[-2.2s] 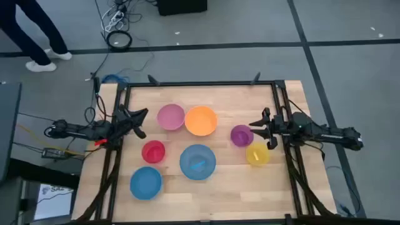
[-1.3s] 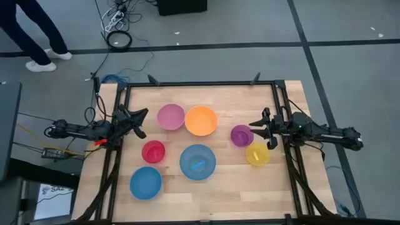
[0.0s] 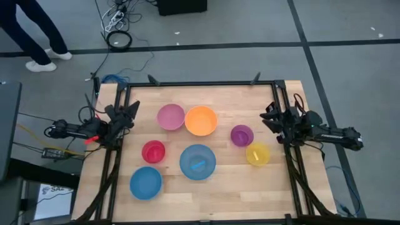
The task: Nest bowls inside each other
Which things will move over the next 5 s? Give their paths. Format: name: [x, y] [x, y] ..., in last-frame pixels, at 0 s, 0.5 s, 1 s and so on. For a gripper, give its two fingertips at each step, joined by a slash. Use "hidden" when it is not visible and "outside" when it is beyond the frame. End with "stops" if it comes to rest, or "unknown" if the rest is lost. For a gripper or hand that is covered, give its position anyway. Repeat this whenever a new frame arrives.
orange bowl: [201, 121] [201, 121] [201, 121] [201, 121] [201, 121] [201, 121] [201, 121] [202, 118] [203, 121] [200, 136] [198, 148]
robot's left gripper: [139, 102]/[139, 102] [143, 104]/[144, 105] [157, 111]/[157, 112] [157, 121]/[157, 123] [155, 121]/[156, 123] [155, 121]/[156, 122] [155, 121]/[156, 122] [155, 121]/[156, 122] [155, 120]/[156, 122] [159, 120]/[160, 121] [162, 119]/[162, 120]
robot's right gripper: [262, 120]/[261, 115] [249, 109]/[250, 105] [209, 110]/[211, 106] [195, 125]/[197, 120] [193, 134]/[196, 128] [193, 134]/[196, 127] [195, 138]/[198, 131] [197, 132]/[199, 128] [199, 127]/[199, 127] [198, 149]/[198, 149] [199, 164]/[199, 163]

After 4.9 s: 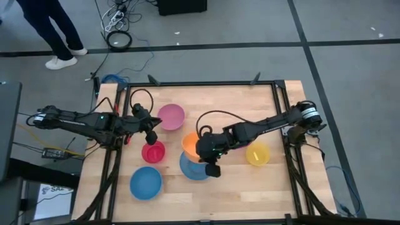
orange bowl: [198, 147] [198, 153] [199, 159] stops
solid blue bowl: [146, 183] [146, 183] [146, 183] [146, 183] [146, 183] [146, 184] [146, 185] [146, 186] [164, 173] [186, 157] [191, 157]
robot's left gripper: [161, 119]/[162, 121] [162, 119]/[163, 120] [161, 131]/[161, 133] [138, 162]/[138, 163] [137, 168]/[138, 169] [139, 171]/[139, 172] [140, 170]/[141, 174] [146, 170]/[147, 175] [152, 171]/[152, 172] [184, 141]/[184, 141] [192, 142]/[193, 146]
robot's right gripper: [199, 162]/[199, 162] [199, 168]/[198, 164] [205, 149]/[205, 145] [228, 128]/[230, 124] [231, 132]/[233, 128] [234, 134]/[236, 130] [233, 135]/[235, 131] [233, 135]/[235, 131] [233, 134]/[235, 130] stops

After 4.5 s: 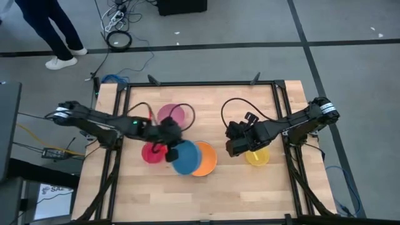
solid blue bowl: [186, 157] [191, 157] [196, 157] stops
pink bowl: [171, 117] [171, 117] [171, 117] [171, 117] [175, 120] [183, 129] [191, 138] [197, 152] [198, 157] stops
robot's left gripper: [184, 141]/[184, 141] [192, 142]/[193, 146] [163, 106]/[164, 111] [158, 103]/[160, 108] [161, 105]/[163, 110] [161, 105]/[163, 110] [147, 113]/[149, 118] [152, 123]/[154, 128] stops
robot's right gripper: [233, 132]/[235, 128] [234, 132]/[237, 128] [192, 112]/[194, 108] [173, 126]/[173, 122] [174, 133]/[174, 128] [179, 126]/[179, 126] [195, 146]/[195, 146] [199, 167]/[198, 164] [202, 165]/[202, 159] [192, 160]/[192, 154] [193, 163]/[193, 158]

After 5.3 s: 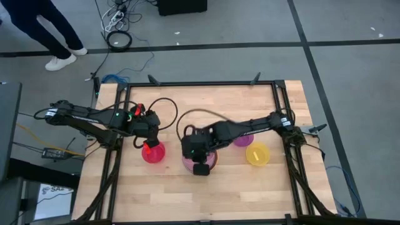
orange bowl: [201, 156] [201, 156] [200, 155] [200, 152] [201, 148] stops
large translucent blue bowl: [201, 157] [201, 157] [200, 156] [200, 153] [201, 149] stops
solid blue bowl: [199, 156] [199, 156] [199, 155] [199, 151] [199, 147] stops
pink bowl: [198, 157] [199, 157] [199, 156] [199, 152] [199, 146] stops
small red bowl: [153, 152] [153, 152] [153, 152] [153, 152] [153, 152] [153, 152] [153, 152] [154, 151] [171, 143] [191, 142] [197, 145]
robot's left gripper: [154, 122]/[156, 127] [154, 122]/[156, 127] [155, 121]/[157, 126] [158, 120]/[161, 124] [151, 135]/[152, 140] [148, 154]/[148, 158] [150, 158]/[149, 163] [151, 162]/[150, 166] [168, 157]/[168, 157] [192, 156]/[192, 156] [195, 156]/[194, 159]
robot's right gripper: [192, 160]/[192, 157] [196, 167]/[196, 167] [195, 156]/[195, 156] [195, 170]/[195, 170] [194, 170]/[194, 170] [215, 152]/[215, 152] [216, 158]/[218, 154] [216, 159]/[219, 154] [213, 153]/[216, 149] [213, 148]/[216, 146] [214, 149]/[216, 147]

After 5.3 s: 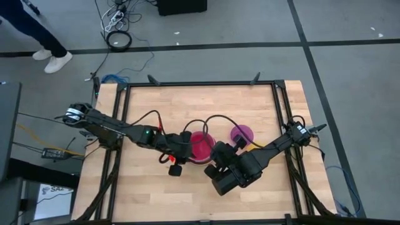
small yellow bowl: [258, 154] [258, 154] [258, 154] [258, 153] [256, 152] [228, 141] [207, 136] [204, 140] [200, 145] stops
robot's left gripper: [196, 158]/[195, 161] [180, 138]/[180, 142] [179, 134]/[179, 137] [179, 133]/[179, 137] [179, 132]/[179, 135] [175, 123]/[176, 127] [173, 119]/[174, 122] [172, 120]/[174, 123] [171, 119]/[172, 122] [170, 123]/[171, 126] [170, 123]/[172, 126]
robot's right gripper: [215, 150]/[217, 147] [245, 157]/[248, 156] [250, 163]/[253, 162] [248, 162]/[252, 160] [250, 160]/[252, 159] [218, 152]/[218, 152] [198, 147]/[198, 147] [200, 150]/[201, 147] [223, 139]/[225, 134] [235, 142]/[238, 136] [233, 146]/[236, 142]

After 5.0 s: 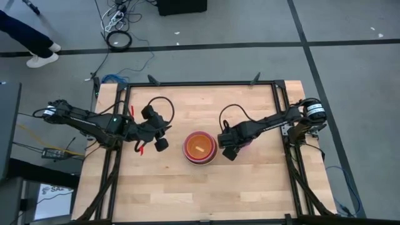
small purple bowl: [241, 136] [238, 131] [210, 133] [201, 141] [199, 146] stops
robot's left gripper: [170, 123]/[172, 126] [170, 120]/[172, 123] [171, 120]/[172, 123] [172, 120]/[173, 123] [172, 120]/[173, 123] [182, 113]/[183, 117] [134, 93]/[135, 96] [149, 106]/[151, 109] [154, 115]/[156, 118] [149, 104]/[151, 106] [151, 101]/[152, 103]
robot's right gripper: [233, 146]/[236, 142] [234, 142]/[234, 142] [202, 145]/[202, 145] [198, 154]/[198, 153] [200, 158]/[201, 153] [193, 160]/[191, 154] [254, 131]/[250, 123] [250, 129]/[248, 122] [244, 135]/[243, 129] [242, 125]/[242, 119] [245, 120]/[244, 114]

